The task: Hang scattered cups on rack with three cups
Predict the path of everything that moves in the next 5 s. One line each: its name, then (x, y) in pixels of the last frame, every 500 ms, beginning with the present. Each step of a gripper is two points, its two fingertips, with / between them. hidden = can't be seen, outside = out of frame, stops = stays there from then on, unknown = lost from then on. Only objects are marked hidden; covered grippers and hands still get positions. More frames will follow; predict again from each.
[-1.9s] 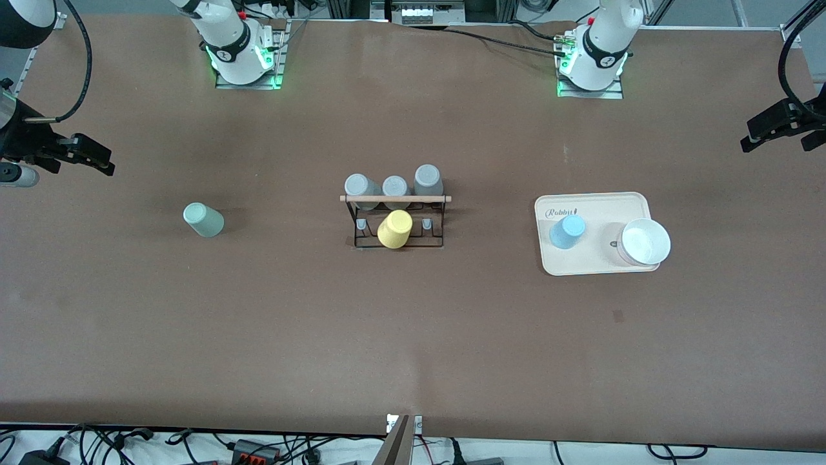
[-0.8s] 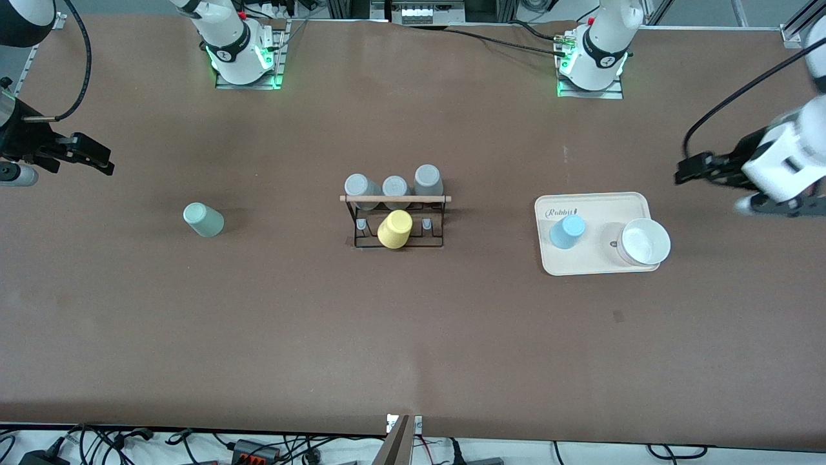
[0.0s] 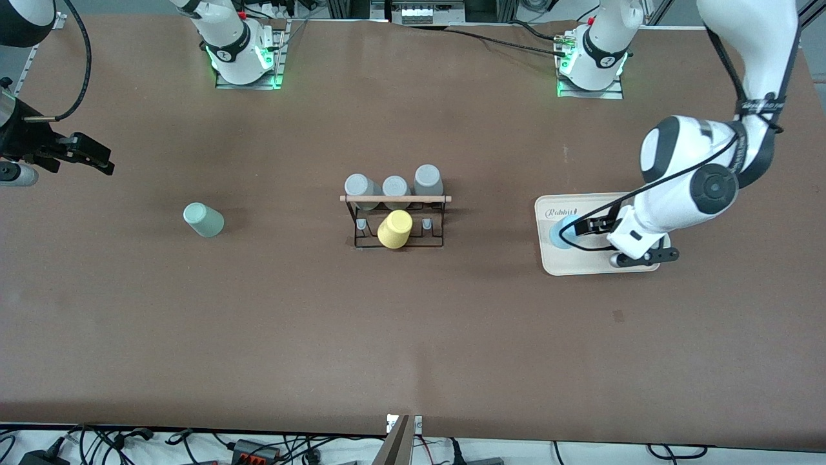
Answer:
light blue cup: (568, 231) (568, 231) (568, 231) (568, 233) (548, 232) (509, 225) (458, 217) (433, 219) (432, 222) stops
robot's left gripper: (578, 232)/(615, 228) (561, 229)/(595, 224) (558, 229)/(590, 224) (562, 228)/(583, 225) (566, 234)/(590, 228) (501, 217)/(525, 207) (442, 209)/(465, 196) (425, 214)/(446, 200) (422, 217)/(443, 203) (417, 221)/(437, 208) (416, 224)/(437, 210)

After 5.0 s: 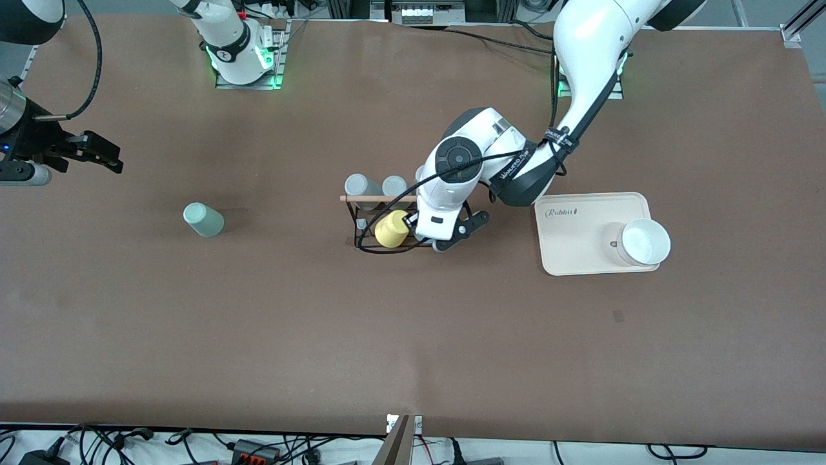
robot's left gripper: (416, 224)/(437, 210) (418, 232)/(445, 213) (492, 235)/(528, 212) (572, 231)/(613, 211) (622, 219)/(669, 205) (698, 205)/(753, 197) (739, 171)/(795, 168) (736, 158)/(793, 155) (744, 143)/(802, 140) (741, 153)/(795, 150) (742, 157)/(796, 155)
robot's right gripper: (68, 168)/(118, 169) (68, 168)/(119, 169) (74, 170)/(124, 171) (100, 182)/(146, 182) (112, 188)/(156, 188) (146, 209)/(185, 208) (170, 214)/(205, 214) (171, 218)/(205, 218) (178, 214)/(211, 215) stops

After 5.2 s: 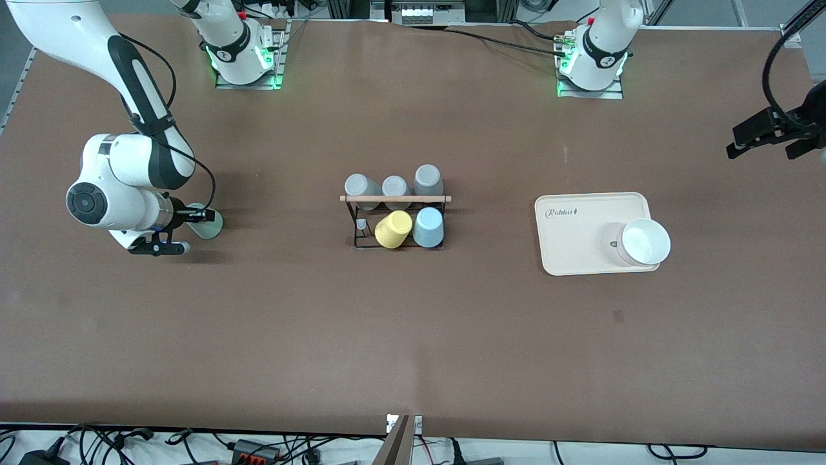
mint green cup: (203, 221) (210, 230) (263, 229) (320, 220) (349, 229) (363, 230) stops
robot's right gripper: (186, 217)/(209, 217) (190, 225)/(214, 225) (246, 221)/(273, 223) (303, 209)/(329, 218) (337, 218)/(361, 229) (347, 219)/(371, 229) (349, 224)/(372, 234) (353, 224)/(375, 234) (355, 223)/(377, 233) (352, 221)/(384, 235) (349, 227)/(382, 243)

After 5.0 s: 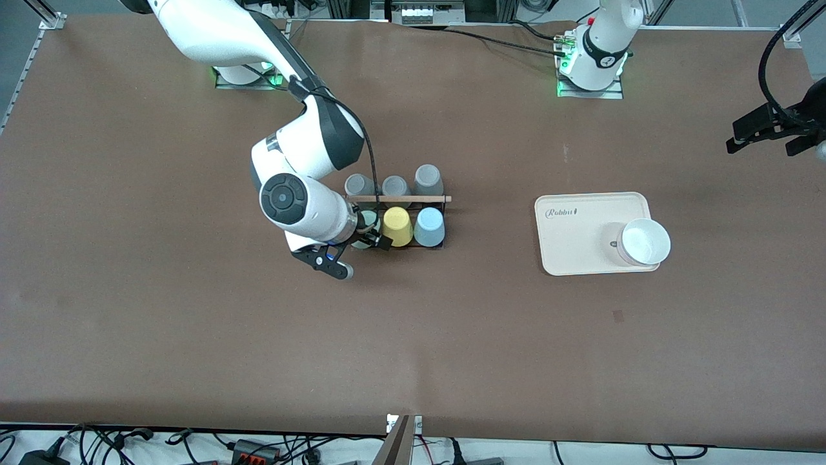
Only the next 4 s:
robot's right gripper: (349, 227)/(382, 243) (284, 244)/(319, 262) (169, 260)/(210, 273) (85, 256)/(130, 263) (38, 236)/(91, 238) (47, 219)/(99, 220) (58, 191)/(109, 192) (63, 190)/(111, 191) (56, 188)/(105, 189)

